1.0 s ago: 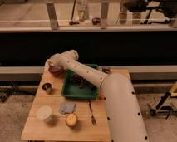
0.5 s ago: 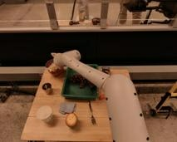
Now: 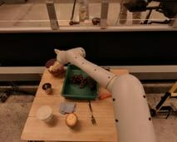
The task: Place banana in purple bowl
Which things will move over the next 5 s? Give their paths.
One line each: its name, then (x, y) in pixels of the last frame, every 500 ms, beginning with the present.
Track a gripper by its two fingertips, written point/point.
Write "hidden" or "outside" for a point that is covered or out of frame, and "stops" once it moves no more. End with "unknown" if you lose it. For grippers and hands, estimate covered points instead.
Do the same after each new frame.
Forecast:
robot's right gripper: (54, 65)/(55, 49) (53, 66)/(55, 50) (51, 67)/(52, 51) stops

